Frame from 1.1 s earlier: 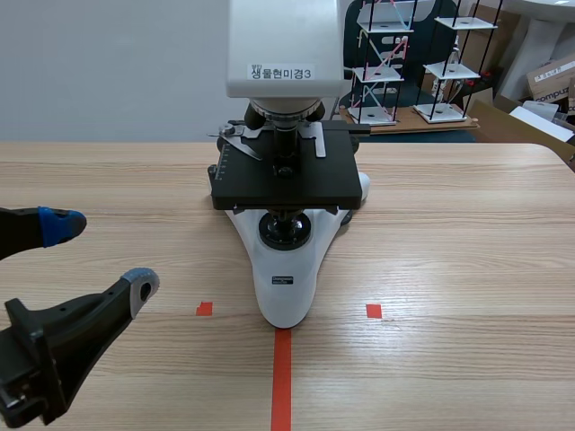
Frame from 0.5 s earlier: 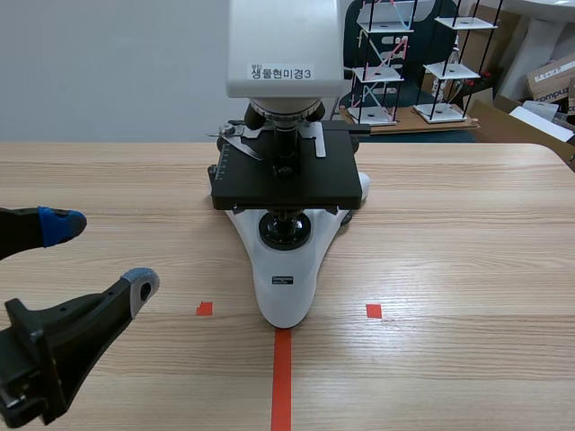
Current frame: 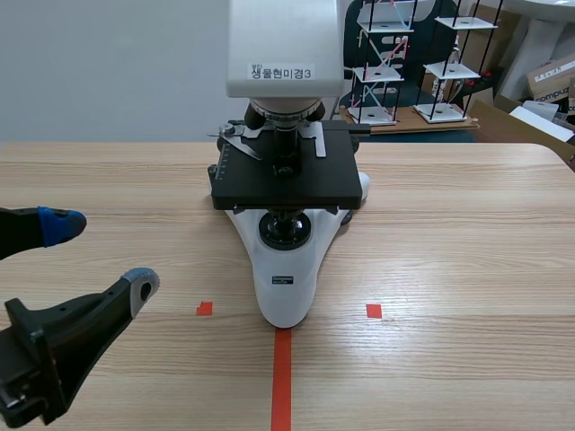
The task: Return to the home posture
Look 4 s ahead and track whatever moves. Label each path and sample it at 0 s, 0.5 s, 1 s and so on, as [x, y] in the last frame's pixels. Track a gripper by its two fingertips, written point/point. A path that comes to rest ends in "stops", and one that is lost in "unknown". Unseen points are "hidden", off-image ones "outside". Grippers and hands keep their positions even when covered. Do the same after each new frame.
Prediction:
robot's right gripper: outside outside [367, 207]/[454, 122] [400, 273]/[481, 200] [395, 254]/[474, 179] stops

